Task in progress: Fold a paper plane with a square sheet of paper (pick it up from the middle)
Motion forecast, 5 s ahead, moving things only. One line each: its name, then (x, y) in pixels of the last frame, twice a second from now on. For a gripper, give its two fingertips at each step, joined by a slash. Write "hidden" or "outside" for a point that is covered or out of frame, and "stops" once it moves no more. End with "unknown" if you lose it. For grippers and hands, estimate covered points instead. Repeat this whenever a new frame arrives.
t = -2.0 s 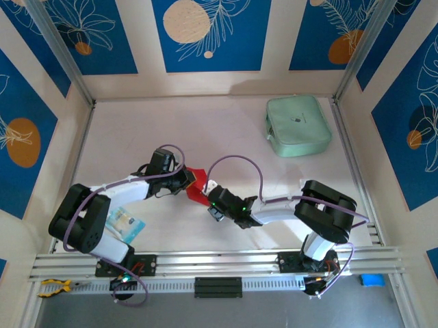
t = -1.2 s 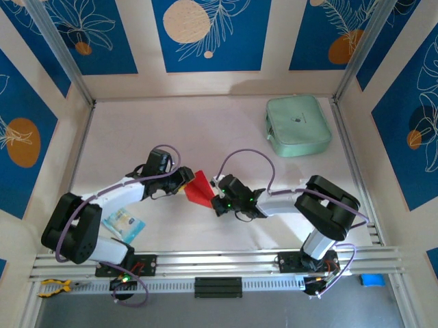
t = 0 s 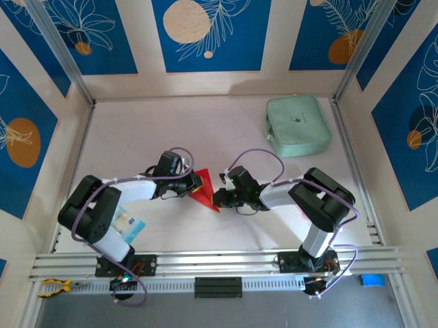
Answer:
robot's right gripper: (213, 200)/(213, 200) (213, 200)/(213, 200) (213, 200)/(213, 201) (213, 200)/(214, 200) (214, 200)/(214, 200) (215, 204)/(217, 204) (216, 206)/(217, 206) (218, 209)/(218, 209) (218, 211)/(219, 211) stops

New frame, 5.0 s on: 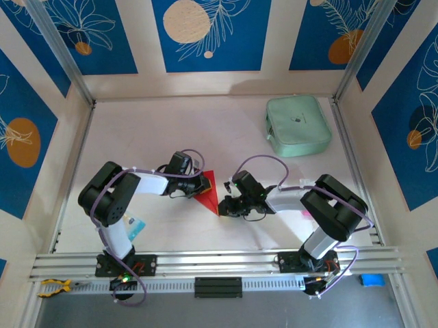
robot's right gripper: (219, 212)/(220, 213) (221, 213)/(222, 213) (220, 213)/(222, 213) (221, 213)/(225, 213) (214, 199)/(214, 199) (211, 207)/(212, 207) (217, 211)/(217, 211) (224, 218)/(225, 218) (211, 198)/(211, 198) (212, 199)/(213, 200) (217, 204)/(217, 204)

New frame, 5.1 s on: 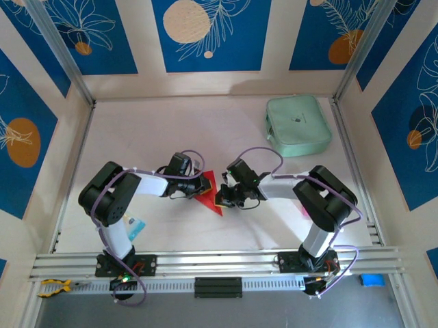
robot's left gripper: (210, 188)/(211, 188) (210, 188)/(211, 188) (210, 188)/(211, 188) (210, 188)/(211, 188) (211, 188)/(211, 188) (212, 191)/(213, 191) (212, 192)/(212, 192) (206, 185)/(206, 185) (196, 175)/(196, 174) (190, 171)/(191, 171) (204, 175)/(204, 175)
robot's right gripper: (216, 203)/(217, 203) (213, 206)/(214, 206) (223, 217)/(223, 217) (212, 197)/(213, 198) (214, 200)/(214, 200) (215, 200)/(215, 200) (215, 201)/(215, 201) stops

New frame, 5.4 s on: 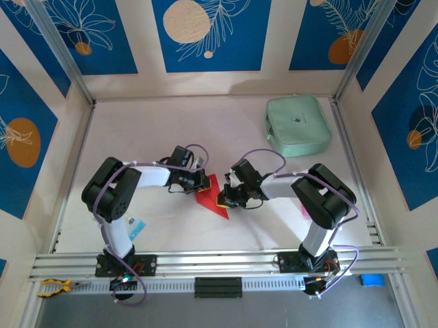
robot's right gripper: (218, 204)/(218, 204) (211, 199)/(211, 199) (218, 207)/(218, 207) (227, 217)/(227, 217) (230, 215)/(232, 216) (228, 214)/(233, 217) (226, 215)/(231, 218) (225, 213)/(230, 216) (224, 210)/(229, 213) (221, 205)/(225, 207) (223, 205)/(223, 206)

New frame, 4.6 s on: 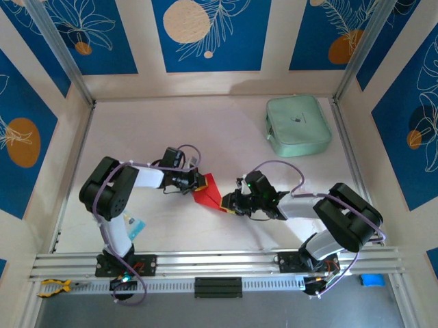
red folded paper: (208, 193) (210, 192) (220, 183) (235, 169) (227, 181) (219, 192) (219, 192) (219, 192) (221, 193) (225, 193) (225, 193)
robot's left gripper: (206, 186)/(207, 185) (202, 186)/(204, 184) (192, 176)/(198, 172) (177, 167)/(188, 164) (167, 168)/(180, 165) (162, 169)/(177, 166) (173, 175)/(185, 170) (180, 179)/(190, 174) (194, 182)/(200, 179) (206, 186)/(211, 184) (221, 184)/(224, 183)
robot's right gripper: (221, 204)/(224, 206) (223, 206)/(223, 206) (233, 197)/(233, 197) (249, 180)/(249, 180) (249, 183)/(249, 183) (219, 208)/(225, 201) (228, 194)/(230, 194) (222, 201)/(223, 201) (221, 200)/(223, 202) (228, 193)/(231, 196) (249, 191)/(252, 193)

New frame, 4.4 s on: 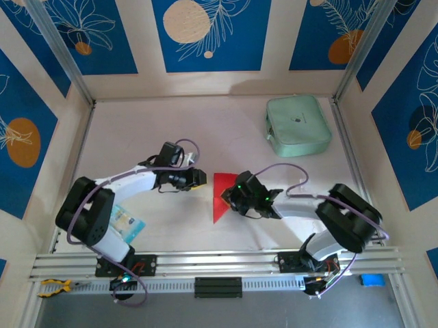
robot's left gripper: (203, 185)/(208, 183) (219, 185)/(222, 184) (224, 181)/(227, 180) (224, 187)/(225, 186) (222, 191)/(223, 190) stops
robot's right gripper: (224, 196)/(227, 199) (248, 190)/(250, 192) (250, 191)/(252, 192) (245, 197)/(248, 198) (239, 197)/(243, 199) (239, 193)/(244, 197) (236, 194)/(240, 197) (234, 191)/(238, 194) (232, 186)/(236, 189) (231, 184)/(234, 186) (231, 183)/(232, 185)

